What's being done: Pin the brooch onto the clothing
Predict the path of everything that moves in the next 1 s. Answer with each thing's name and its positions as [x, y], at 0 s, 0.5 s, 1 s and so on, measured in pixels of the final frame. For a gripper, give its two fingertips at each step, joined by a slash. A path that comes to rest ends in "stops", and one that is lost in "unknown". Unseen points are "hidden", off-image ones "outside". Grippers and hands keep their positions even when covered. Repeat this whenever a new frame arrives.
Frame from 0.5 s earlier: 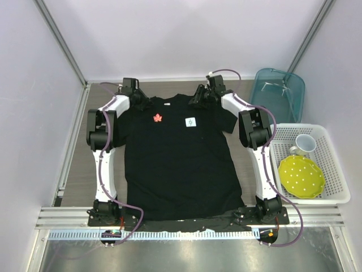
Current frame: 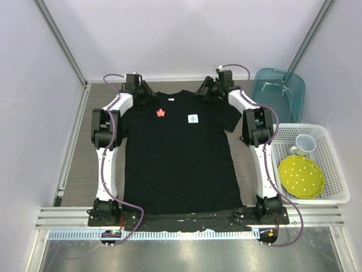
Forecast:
robot's left gripper: [153, 99]/[157, 96] [139, 79]/[155, 76] [125, 99]/[143, 96]
robot's right gripper: [195, 95]/[203, 99] [198, 81]/[211, 83] [214, 104]/[231, 102]

